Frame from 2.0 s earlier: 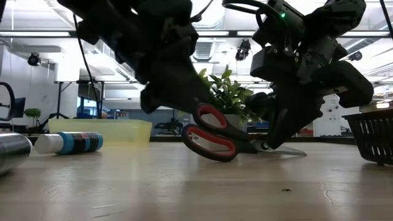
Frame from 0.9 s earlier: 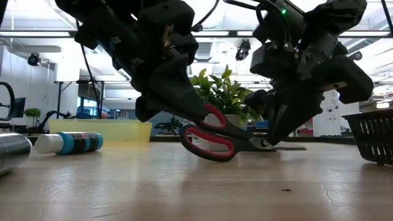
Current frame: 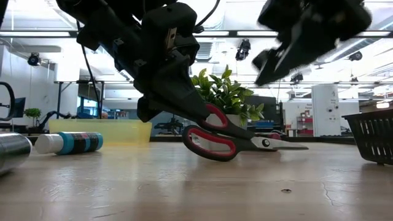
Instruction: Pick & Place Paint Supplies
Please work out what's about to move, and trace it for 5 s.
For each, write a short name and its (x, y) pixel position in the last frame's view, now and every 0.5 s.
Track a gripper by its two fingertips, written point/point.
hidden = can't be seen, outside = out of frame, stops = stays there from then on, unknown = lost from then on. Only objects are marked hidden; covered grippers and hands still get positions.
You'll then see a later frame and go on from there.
red and black scissors: (236, 138) (236, 138) (233, 120) (167, 54) (133, 64) (112, 91) (101, 107) hidden hidden hidden hidden
robot's left gripper: (203, 119)/(204, 117) (203, 120)/(204, 117) (204, 116)/(205, 114) (157, 10)/(157, 7) (119, 48)/(120, 48) (101, 80)/(101, 80) (95, 92)/(95, 92) (93, 91)/(94, 92) (92, 86)/(98, 88) (116, 59)/(120, 55) (94, 88)/(86, 87)
robot's right gripper: (277, 72)/(258, 84) (286, 7)/(281, 22) (288, 8)/(285, 23) (288, 2)/(284, 18) (287, 4)/(284, 19) (285, 7)/(283, 20) stops

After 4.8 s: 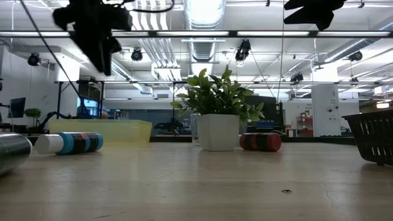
brown paint bottle: hidden hidden hidden hidden hidden (120, 95) (173, 28) (190, 4) (194, 2) stops
robot's left gripper: (110, 75)/(104, 72) (74, 99)/(66, 98) (71, 117)/(51, 118) (72, 136)/(54, 141) (65, 143)/(58, 145) (115, 108)/(110, 109) (179, 30)/(179, 26) (197, 12)/(199, 5) outside stops
robot's right gripper: (284, 9)/(284, 22) (285, 7)/(284, 21) (286, 6)/(284, 20) (286, 6)/(284, 21) (285, 6)/(284, 21) outside outside outside outside outside outside

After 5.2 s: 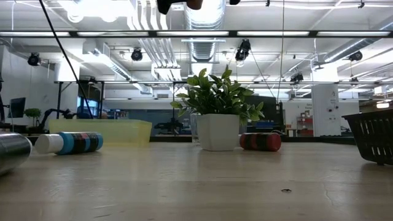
brown paint bottle: (195, 1) (194, 0) hidden (209, 0) (277, 2) hidden hidden hidden (392, 93) (392, 96) hidden
robot's left gripper: outside outside outside outside outside outside (169, 0)/outside (173, 5)/outside (176, 12)/(189, 2) stops

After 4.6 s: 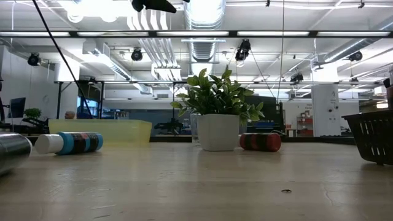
robot's left gripper: (176, 12)/(189, 2) (176, 13)/(189, 3) (176, 13)/(189, 2) (176, 13)/(189, 3) (176, 14)/(189, 3) (176, 14)/(189, 3) (177, 12)/(189, 1) (177, 10)/(189, 2) (118, 52)/(119, 39) (96, 85)/(59, 84) (99, 126)/(61, 133)
robot's right gripper: outside outside outside outside outside outside outside/(323, 12) (278, 28)/(278, 48) outside/(269, 18) outside outside

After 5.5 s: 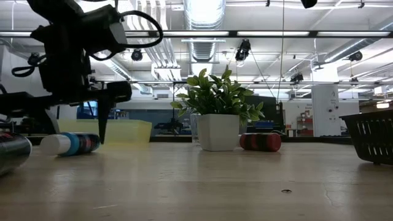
blue paint bottle with white cap: (71, 144) (80, 141) (158, 52) hidden hidden hidden hidden hidden hidden hidden (337, 2)
robot's left gripper: (101, 143)/(61, 151) (92, 147)/(71, 151) (153, 78)/(139, 80) outside outside outside outside outside outside outside (183, 11)/(189, 9)

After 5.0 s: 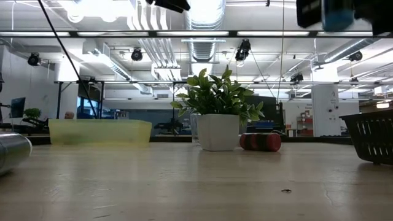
blue paint bottle with white cap: (337, 2) (348, 29) (349, 52) (349, 62) (358, 67) (367, 72) (368, 73) (366, 77) (372, 77) (368, 83) (366, 88)
robot's left gripper: (183, 11)/(189, 9) (190, 26)/(197, 24) (191, 27)/(198, 26) (191, 27)/(198, 26) (190, 27)/(198, 26) (190, 27)/(198, 26) (190, 27)/(197, 27) stops
robot's right gripper: outside outside/(336, 6) (347, 18)/(328, 26) (348, 15)/(330, 24) (358, 20)/(339, 30) (362, 26)/(343, 36) (364, 31)/(345, 41) (361, 37)/(342, 46) (366, 37)/(346, 47) (362, 43)/(343, 52) (358, 50)/(341, 58)

